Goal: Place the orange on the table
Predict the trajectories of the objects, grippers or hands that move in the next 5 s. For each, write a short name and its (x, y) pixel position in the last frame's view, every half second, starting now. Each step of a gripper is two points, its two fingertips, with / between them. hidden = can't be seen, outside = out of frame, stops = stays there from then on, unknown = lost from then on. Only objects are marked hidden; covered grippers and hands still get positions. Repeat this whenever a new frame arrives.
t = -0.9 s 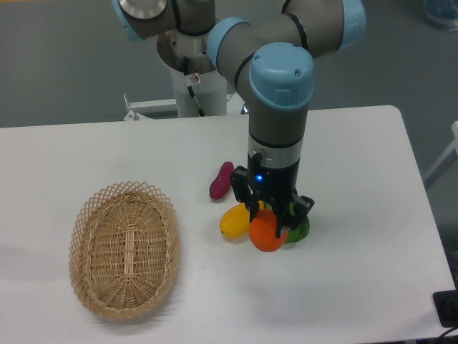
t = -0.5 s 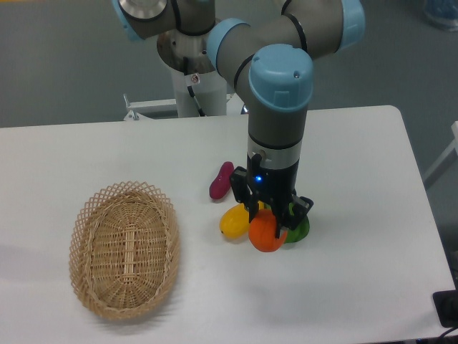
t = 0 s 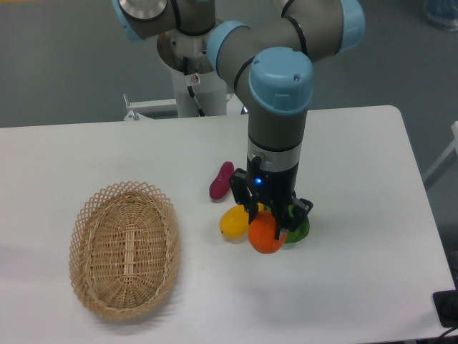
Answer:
orange: (267, 234) (266, 241) (264, 257) (258, 269) (253, 279) stops
gripper: (273, 235)/(257, 226) (272, 237)/(257, 228) (273, 265)/(257, 258) (272, 280)/(258, 273) (258, 278)/(245, 272) (258, 279)/(244, 272) (259, 279)/(243, 271) (261, 280)/(241, 269) (266, 282)/(235, 265) (269, 284)/(233, 266) (283, 287)/(243, 268)

